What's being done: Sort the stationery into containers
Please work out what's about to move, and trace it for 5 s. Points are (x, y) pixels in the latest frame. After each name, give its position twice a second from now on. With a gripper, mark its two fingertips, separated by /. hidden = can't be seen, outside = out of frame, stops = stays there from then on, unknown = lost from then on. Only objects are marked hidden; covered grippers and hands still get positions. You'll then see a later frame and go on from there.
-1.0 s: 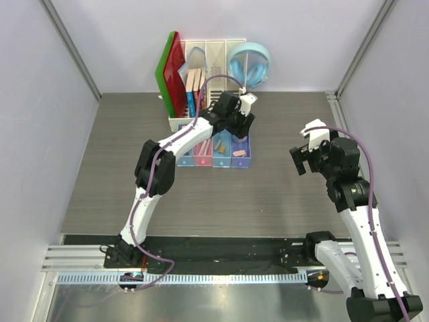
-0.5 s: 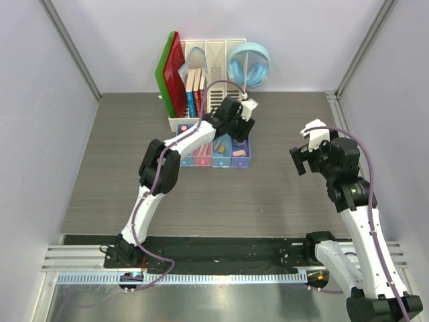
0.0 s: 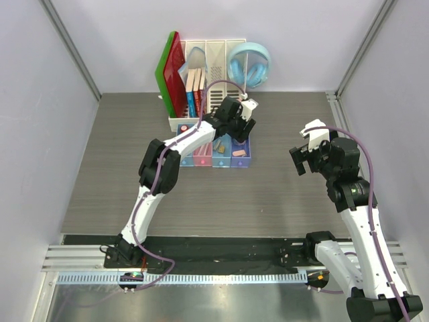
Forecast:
robot's left gripper: (237, 129)/(247, 137) (235, 127)/(248, 137) (232, 123)/(248, 137) (229, 132)/(243, 146) (225, 135)/(240, 149) (203, 125)/(221, 137) (179, 128)/(199, 138) (165, 133)/(186, 142) (147, 137)/(169, 142) (138, 136)/(161, 138) (138, 134)/(161, 134)
robot's right gripper: (297, 157)/(321, 144) (296, 157)/(321, 144) (295, 157)/(320, 144) (294, 158)/(319, 145) (294, 159)/(318, 146) (294, 161)/(317, 148) (291, 163)/(314, 150) (290, 161)/(313, 149) (291, 150)/(316, 142) (291, 138)/(317, 136) (291, 138)/(317, 136)

